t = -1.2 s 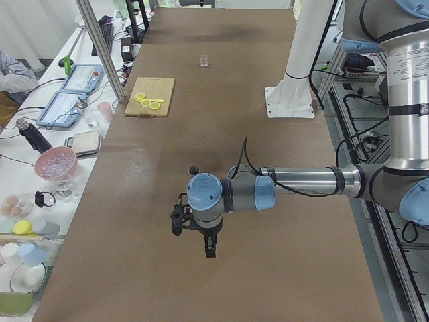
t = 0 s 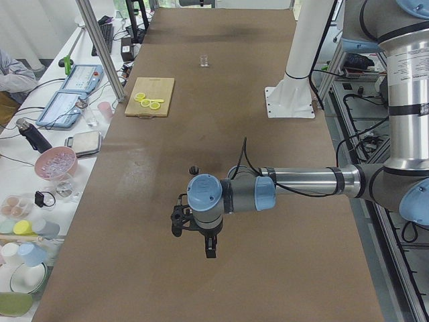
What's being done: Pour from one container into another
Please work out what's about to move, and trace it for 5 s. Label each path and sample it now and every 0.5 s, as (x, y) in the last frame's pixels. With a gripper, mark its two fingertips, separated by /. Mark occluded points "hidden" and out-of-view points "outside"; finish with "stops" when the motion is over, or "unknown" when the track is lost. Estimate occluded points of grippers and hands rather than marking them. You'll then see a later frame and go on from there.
robot's right gripper: (204, 9)/(203, 3) (203, 9)/(203, 3) (203, 9)/(203, 3) (204, 9)/(204, 3) (204, 9)/(204, 3) (201, 8)/(201, 2) (194, 7)/(193, 2) (190, 14)/(187, 10) (191, 22)/(183, 20) (197, 33)/(186, 31) (205, 43)/(193, 42)

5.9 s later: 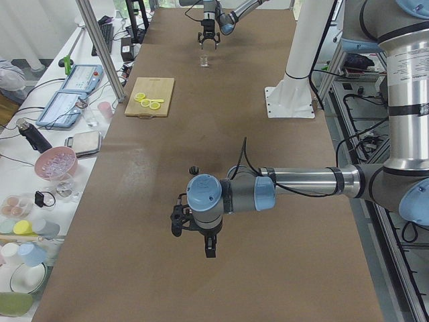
clear glass measuring cup: (204, 61) (204, 61) (204, 61) (204, 61) (204, 61) (204, 61) (204, 61) (204, 60) (200, 55) (194, 47) (194, 41)
robot's left gripper: (212, 251)/(213, 225) (212, 251)/(213, 225) (212, 251)/(213, 225) (212, 251)/(213, 225) (212, 251)/(213, 224) (212, 250)/(212, 224) (207, 242)/(209, 216) (202, 226)/(206, 201) (196, 208)/(205, 185) (198, 203)/(207, 181) (194, 197)/(204, 177)
robot's right gripper: (216, 52)/(204, 51) (213, 54)/(200, 54) (210, 58)/(198, 58) (211, 60)/(199, 59) (212, 62)/(200, 62) (212, 63)/(201, 63) (212, 64)/(201, 64) (209, 64)/(202, 64) (205, 61)/(199, 60) (199, 52)/(193, 51) (197, 44)/(190, 43)

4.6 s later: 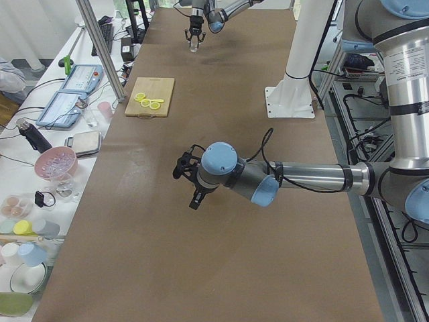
clear glass measuring cup: (194, 46) (194, 40) (195, 35) (200, 32) (204, 30) (210, 30) (210, 29) (211, 28) (212, 30) stops
robot's left gripper: (196, 203)/(207, 181) (195, 196)/(203, 176) (199, 179)/(204, 159) (205, 175)/(210, 156) (207, 171)/(214, 152) (209, 170)/(215, 152) (210, 172)/(216, 154) (212, 176)/(217, 158) (207, 179)/(210, 162) (211, 181)/(213, 165) (211, 187)/(212, 171)
robot's right gripper: (199, 51)/(192, 50) (197, 43)/(190, 42) (200, 39)/(193, 38) (205, 35)/(198, 35) (211, 34)/(203, 34) (215, 34)/(208, 34) (215, 33)/(208, 33) (216, 33)/(209, 33) (217, 35)/(210, 35) stops

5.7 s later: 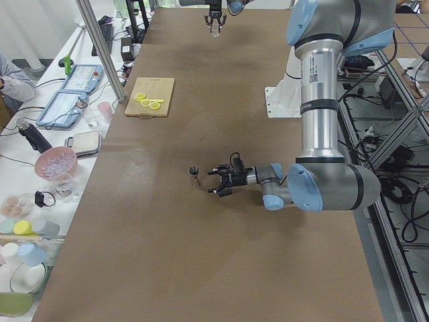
clear glass measuring cup: (215, 31) (216, 31) (217, 31) (217, 31) (217, 31) (217, 31) (217, 30) (218, 28) (221, 26) (224, 25) (220, 27)
steel jigger: (195, 177) (195, 177) (195, 177) (195, 177) (196, 159) (196, 140) (196, 120) (195, 98) (189, 87) (183, 76) (183, 70)
robot's left gripper: (206, 190)/(206, 174) (199, 186)/(198, 171) (194, 186)/(193, 174) (193, 184)/(192, 173) (192, 176)/(192, 172) (192, 156)/(192, 152) (193, 124)/(193, 120) (192, 103)/(192, 100) (179, 91)/(180, 89) (176, 78)/(178, 76) (182, 72)/(184, 71)
robot's right gripper: (220, 36)/(213, 36) (221, 37)/(215, 37) (222, 35)/(215, 35) (222, 35)/(215, 35) (222, 37)/(215, 37) (221, 36)/(214, 36) (222, 35)/(215, 35) (223, 33)/(216, 33) (224, 31)/(216, 31) (229, 29)/(221, 29) (228, 29)/(220, 29)

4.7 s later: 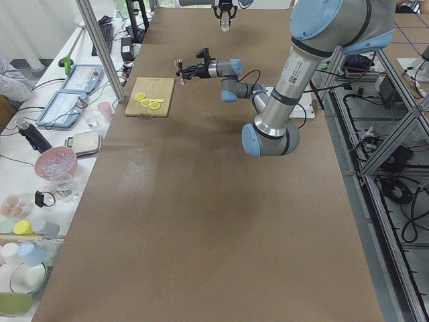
clear glass measuring cup: (225, 24) (217, 29) (209, 33) (203, 37) (196, 41) (187, 40) (179, 40) (174, 40) (178, 42) (182, 44) (185, 45)
steel jigger: (180, 72) (184, 69) (188, 66) (188, 67) (188, 67) (188, 67) (188, 68) (189, 68) stops
robot's left gripper: (177, 75)/(179, 73) (183, 70)/(185, 69) (185, 69)/(186, 68) (186, 70)/(187, 68) (186, 70)/(188, 69) (186, 71)/(188, 70) (186, 71)/(188, 69) (186, 71)/(188, 69) stops
robot's right gripper: (230, 29)/(222, 29) (225, 31)/(217, 31) (214, 38)/(206, 38) (206, 43)/(198, 43) (201, 46)/(193, 46) (190, 41)/(182, 41) (180, 42)/(171, 43) (180, 45)/(171, 46) (185, 48)/(177, 48) (189, 50)/(180, 50) (191, 49)/(183, 50)

